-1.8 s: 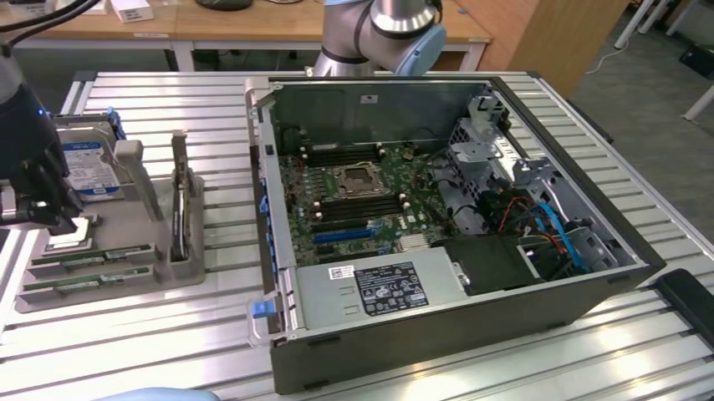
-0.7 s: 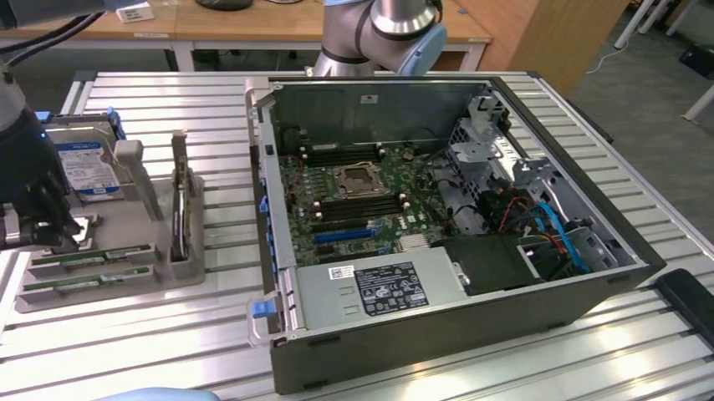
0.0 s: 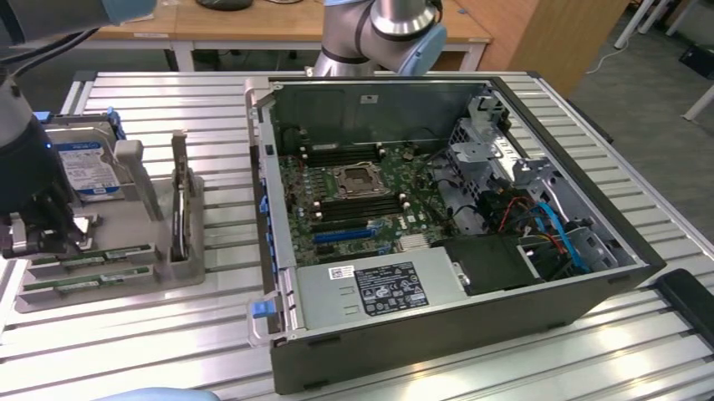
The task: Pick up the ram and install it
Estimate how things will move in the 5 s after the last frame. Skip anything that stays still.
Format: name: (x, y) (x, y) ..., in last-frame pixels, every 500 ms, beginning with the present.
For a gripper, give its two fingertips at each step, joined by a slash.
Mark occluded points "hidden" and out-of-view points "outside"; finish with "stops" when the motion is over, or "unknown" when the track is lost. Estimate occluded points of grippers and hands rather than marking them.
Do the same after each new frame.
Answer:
gripper: (73, 243)/(71, 257) (76, 249)/(74, 263) (78, 254)/(77, 269) (81, 261)/(80, 275) (83, 264)/(82, 278) (84, 265)/(82, 279) (85, 267)/(84, 281) (87, 269)/(86, 283) (89, 272)/(88, 285) stops

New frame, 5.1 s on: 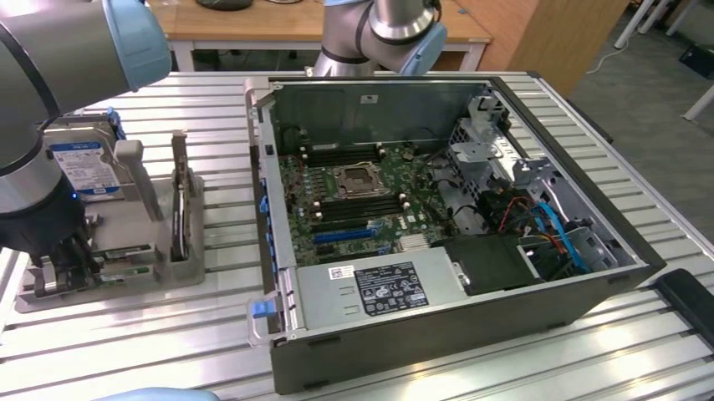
green RAM stick: (88, 282) (88, 280) (88, 280) (88, 279) (87, 278) (85, 276) (83, 273) (81, 270) (78, 268) (75, 265) (73, 262)
gripper: (90, 274)/(89, 288) (90, 279)/(90, 284) (90, 280)/(90, 283) (90, 280)/(90, 283) (89, 279)/(89, 282) (88, 277)/(87, 280) (85, 274)/(85, 277) (83, 271)/(83, 274) (81, 268)/(80, 271) (78, 265)/(78, 268) (75, 262)/(75, 264)

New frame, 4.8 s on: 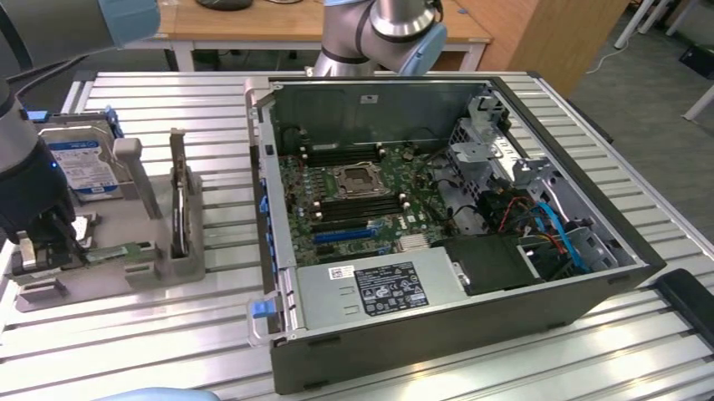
green RAM stick: (74, 263) (71, 261) (69, 258) (66, 255) (62, 251) (56, 243) (49, 234) (42, 224) (33, 213) (23, 200) (13, 185)
gripper: (76, 263)/(76, 266) (74, 261)/(74, 263) (74, 260)/(73, 262) (71, 257)/(71, 259) (67, 251)/(66, 254) (61, 245)/(61, 247) (54, 235)/(53, 238) (46, 226)/(45, 228) (38, 216)/(37, 218) (26, 202)/(26, 204) (13, 185)/(12, 188)

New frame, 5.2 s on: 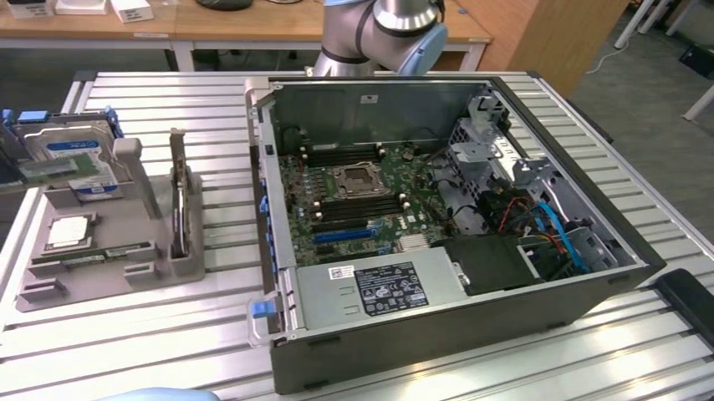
green RAM stick: (9, 178) (3, 163) (1, 155) (1, 151) (9, 151) (18, 150) (36, 148) (55, 147) (75, 145) (95, 144) (116, 142)
gripper: (8, 180)/(8, 182) outside outside outside outside (13, 150)/(13, 152) (31, 148)/(31, 150) (50, 146)/(50, 148) (72, 144)/(72, 146) (95, 141)/(95, 144) (119, 140)/(119, 142)

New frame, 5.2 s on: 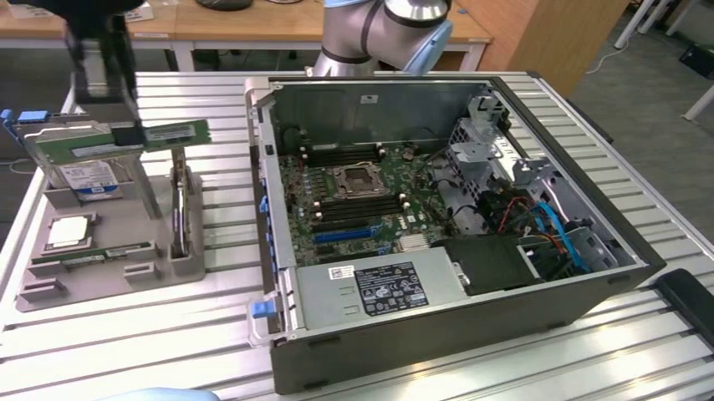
green RAM stick: (125, 141) (138, 141) (148, 140) (157, 139) (176, 136) (196, 134) (215, 131) (236, 129) (257, 126) (277, 124) (298, 122)
gripper: (128, 139)/(128, 141) (147, 137)/(147, 139) (150, 137)/(150, 139) (160, 136)/(160, 138) (177, 133)/(177, 136) (196, 131)/(197, 133) (216, 128)/(217, 130) (236, 126)/(237, 128) (257, 124)/(257, 126) (278, 122)/(279, 124) (298, 120)/(299, 122)

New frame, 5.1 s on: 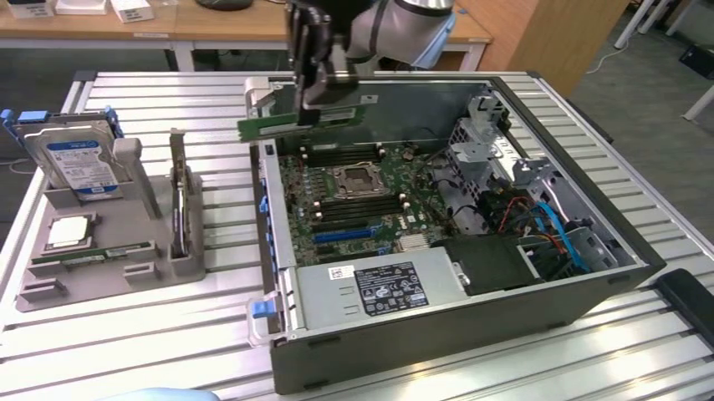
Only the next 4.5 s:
green RAM stick: (302, 121) (322, 120) (342, 118) (360, 117) (368, 115) (375, 114) (383, 112) (390, 110) (393, 105) (393, 101)
gripper: (302, 119)/(303, 121) (322, 117)/(323, 119) (341, 115)/(342, 117) (361, 113)/(362, 115) (377, 111)/(378, 113) (389, 111)/(390, 112) (389, 110)/(391, 112) (392, 107)/(393, 109) (396, 102)/(397, 103) (396, 96)/(397, 98)

